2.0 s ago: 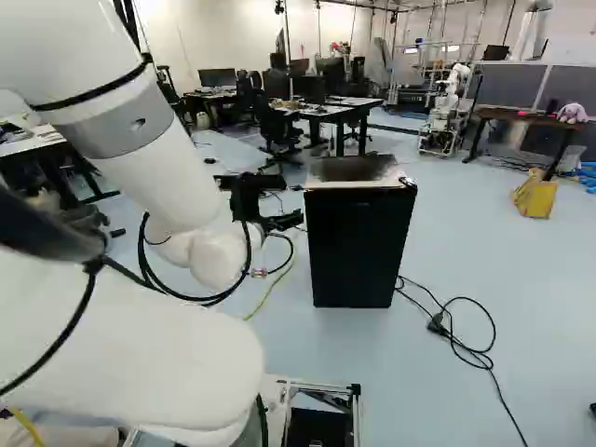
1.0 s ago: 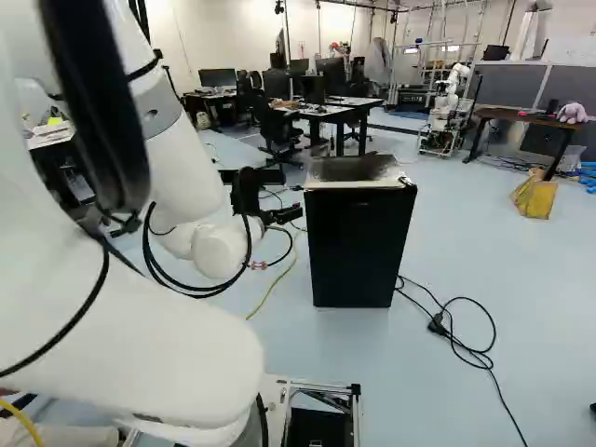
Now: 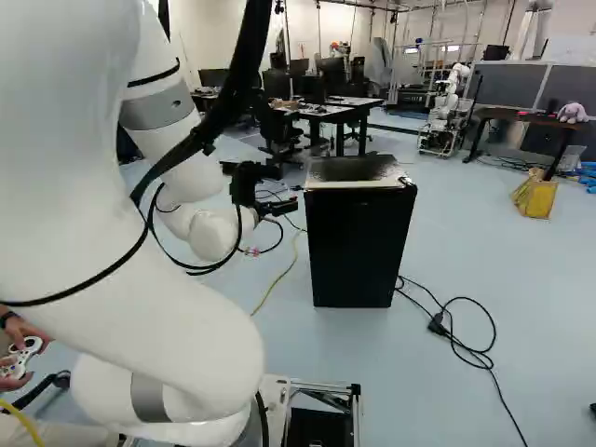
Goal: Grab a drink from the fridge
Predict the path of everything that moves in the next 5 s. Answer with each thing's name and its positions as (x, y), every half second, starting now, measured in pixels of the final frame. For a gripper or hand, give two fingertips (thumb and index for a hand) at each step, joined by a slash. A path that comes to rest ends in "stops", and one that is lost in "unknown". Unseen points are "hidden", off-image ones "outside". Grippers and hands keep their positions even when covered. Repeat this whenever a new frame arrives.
robot gripper with orange fingertips: (297, 199)/(256, 188) (297, 198)/(258, 190) (300, 204)/(265, 193) (303, 211)/(271, 199) (307, 218)/(276, 205) (307, 223)/(282, 209) (309, 226)/(286, 210) (308, 225)/(289, 208) (305, 221)/(287, 203) stops
human hand on the left: (15, 360)/(33, 373) (19, 352)/(39, 364) (29, 343)/(50, 355) (39, 338)/(60, 350) (48, 334)/(68, 347) (50, 333)/(69, 346) stops
human hand on the right: (21, 347)/(48, 342) (26, 339)/(51, 334) (38, 330)/(62, 325) (47, 326)/(70, 321) (55, 322)/(77, 319) (58, 321)/(79, 318) (58, 321)/(79, 318) (57, 321)/(79, 318) stops

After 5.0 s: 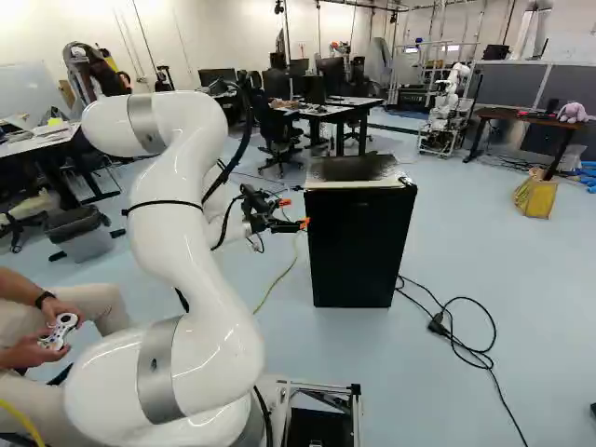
robot gripper with orange fingertips: (309, 220)/(291, 201) (313, 219)/(295, 200) (316, 219)/(298, 200) (319, 219)/(301, 199) (320, 219)/(302, 199) (321, 219)/(303, 199) (322, 219)/(305, 199) (323, 220)/(306, 201) (324, 224)/(306, 204) (324, 227)/(306, 207) (325, 232)/(308, 211)

